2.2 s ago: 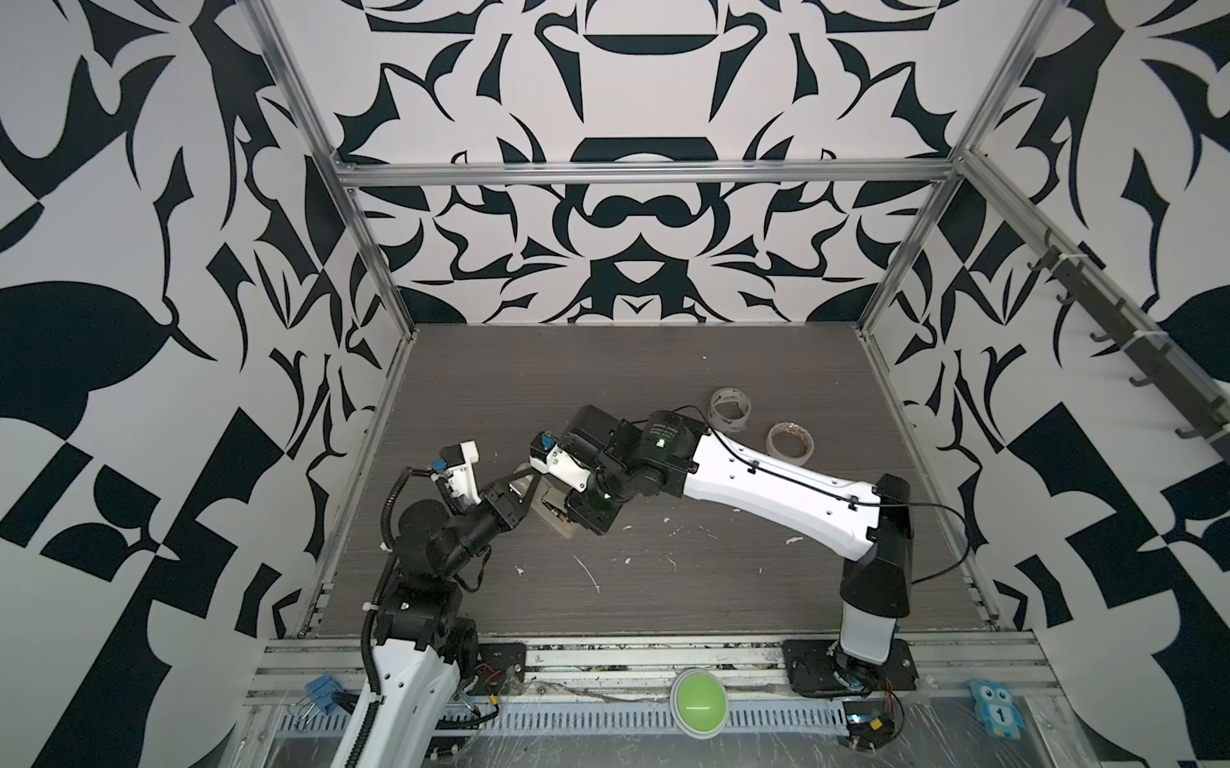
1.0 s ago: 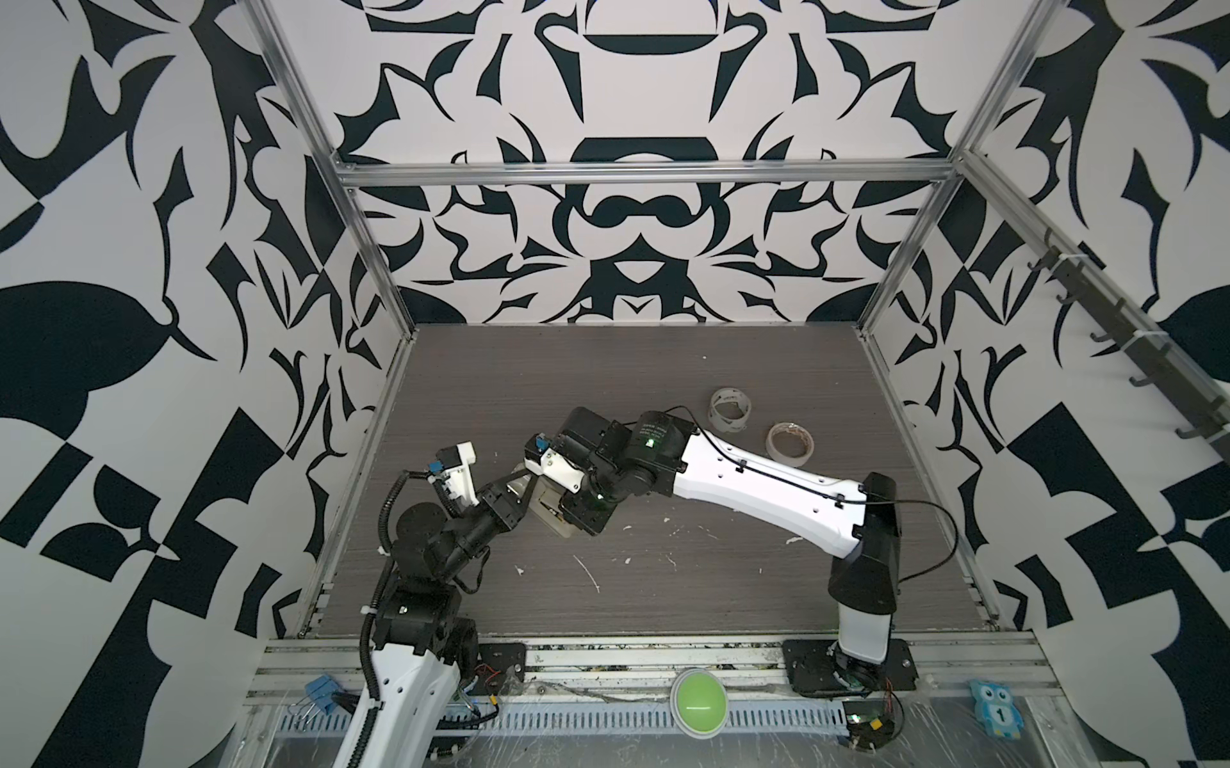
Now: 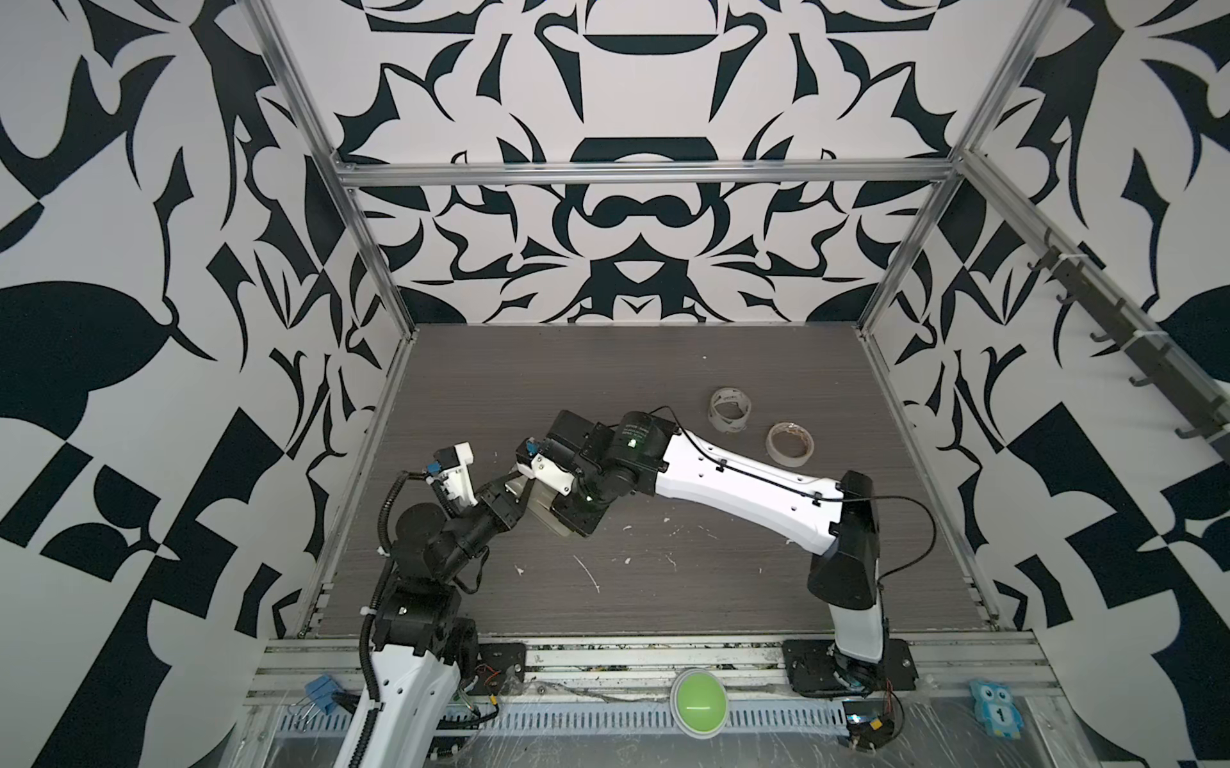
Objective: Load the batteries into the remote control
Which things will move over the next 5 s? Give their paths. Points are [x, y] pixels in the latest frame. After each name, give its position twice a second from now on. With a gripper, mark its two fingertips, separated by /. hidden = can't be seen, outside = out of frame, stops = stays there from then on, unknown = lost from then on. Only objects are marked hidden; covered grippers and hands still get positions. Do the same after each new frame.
white remote control: [548, 505] [548, 505] [548, 505] [548, 505] [548, 505] [552, 505] [559, 506] [565, 509] stops
robot's left gripper: [531, 472]/[536, 470] [531, 472]/[536, 469] [531, 472]/[536, 469] [531, 471]/[536, 468] [534, 472]/[538, 469] [534, 472]/[538, 469] [541, 472]/[543, 469] [557, 477]/[559, 474] stops
robot's right gripper: [562, 522]/[570, 511] [562, 522]/[569, 510] [562, 521]/[570, 509] [562, 520]/[571, 507] [556, 518]/[569, 500] [548, 520]/[570, 490] [554, 505]/[575, 474] [597, 515]/[611, 477] [590, 522]/[601, 484] [580, 526]/[591, 491] [582, 527]/[593, 494]

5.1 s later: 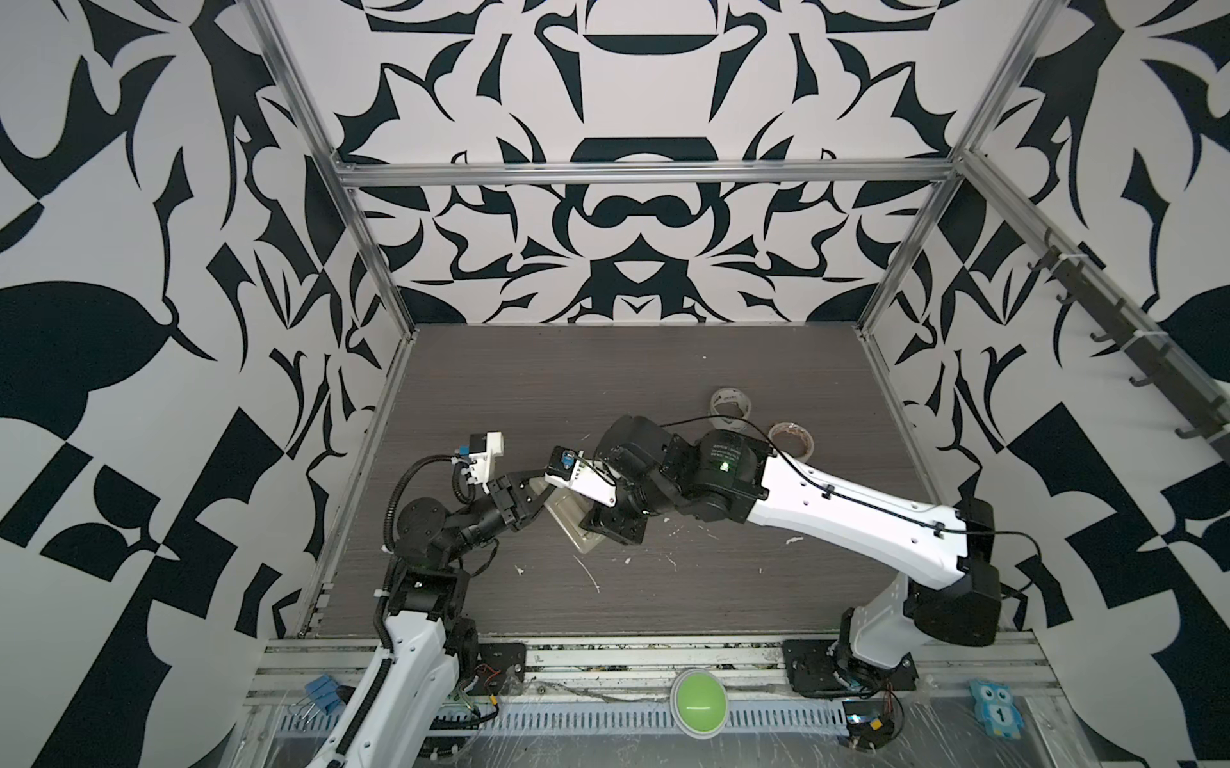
robot's right gripper: [583, 526]/[593, 492] [583, 524]/[593, 492] [583, 522]/[593, 491] [580, 518]/[590, 488] [586, 514]/[596, 483] [589, 509]/[607, 470] [590, 511]/[613, 472] [584, 515]/[613, 472] [579, 520]/[608, 478] [565, 534]/[594, 495] [566, 526]/[583, 505]

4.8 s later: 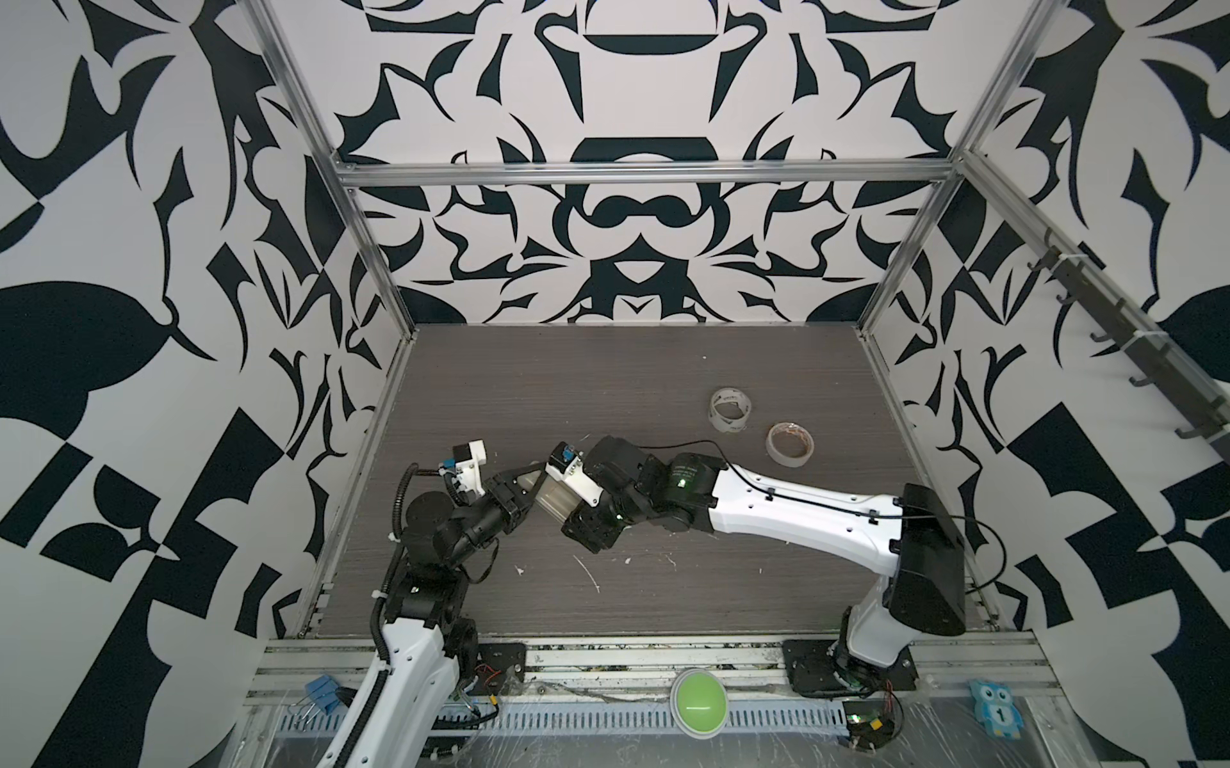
white remote control: [557, 501] [557, 501] [562, 492] [582, 461] [580, 451] [578, 442] [577, 434] [577, 432] [566, 432] [558, 460] [572, 493]
robot's left gripper: [547, 472]/[549, 467] [547, 471]/[548, 466] [548, 475]/[552, 463] [558, 463]/[562, 455] [581, 455]/[579, 459] [593, 448]/[590, 455] [593, 444]/[592, 449] [592, 442]/[592, 447] [568, 430]/[581, 428] [556, 470]/[575, 460] [562, 501]/[585, 492]
robot's right gripper: [565, 530]/[587, 501] [566, 526]/[583, 504] [572, 525]/[589, 504] [587, 497]/[602, 482] [589, 480]/[596, 469] [587, 475]/[589, 466] [586, 478]/[586, 470] [587, 482]/[595, 466] [627, 483]/[657, 458] [668, 477]/[712, 453] [672, 480]/[718, 455]

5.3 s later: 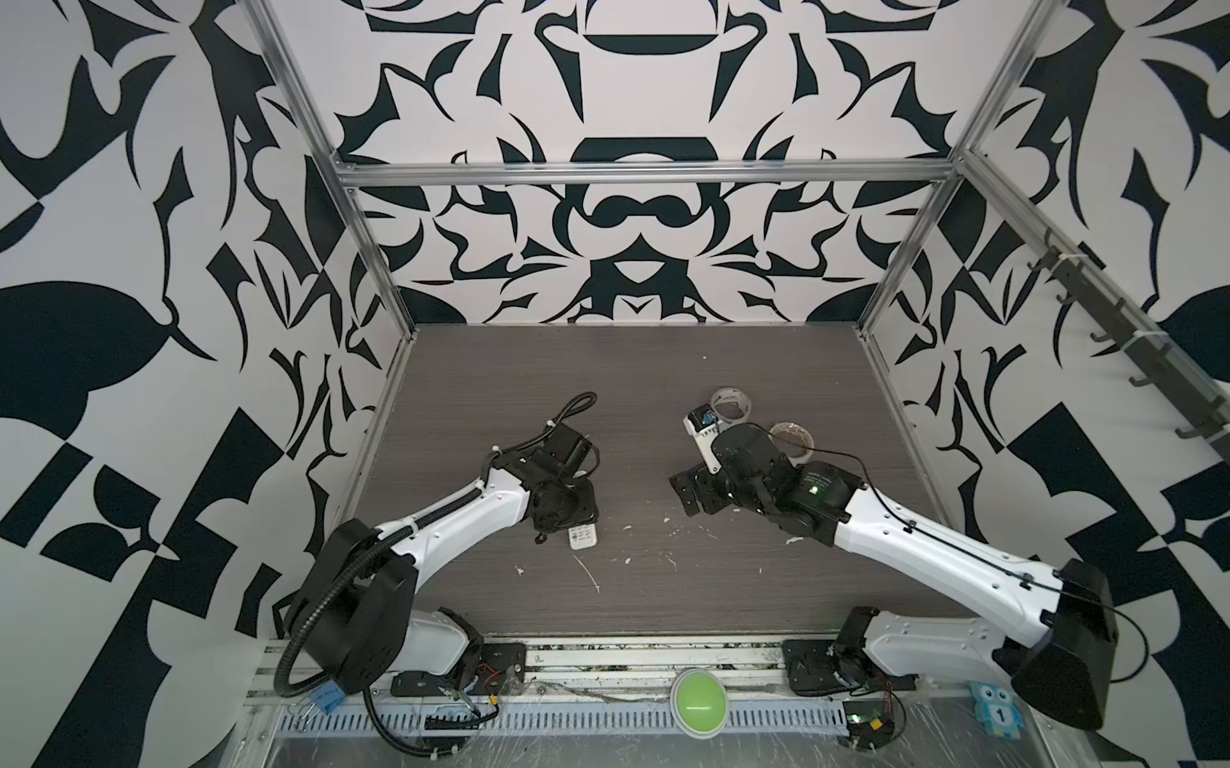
robot's left gripper: [571, 519]/[595, 513] [578, 528]/[603, 524] [579, 528]/[607, 524] [567, 518]/[616, 510] [489, 456]/[541, 439] [449, 455]/[501, 447] [445, 449]/[495, 442] [433, 438]/[483, 426] stops
robot's right gripper: [672, 481]/[717, 456] [676, 484]/[721, 458] [688, 481]/[735, 455] [712, 465]/[764, 443] [775, 450]/[835, 446] [796, 455]/[855, 458] [793, 459]/[848, 462] [783, 452]/[836, 453] [780, 446]/[831, 448] [788, 437]/[838, 443] [788, 438]/[837, 444]

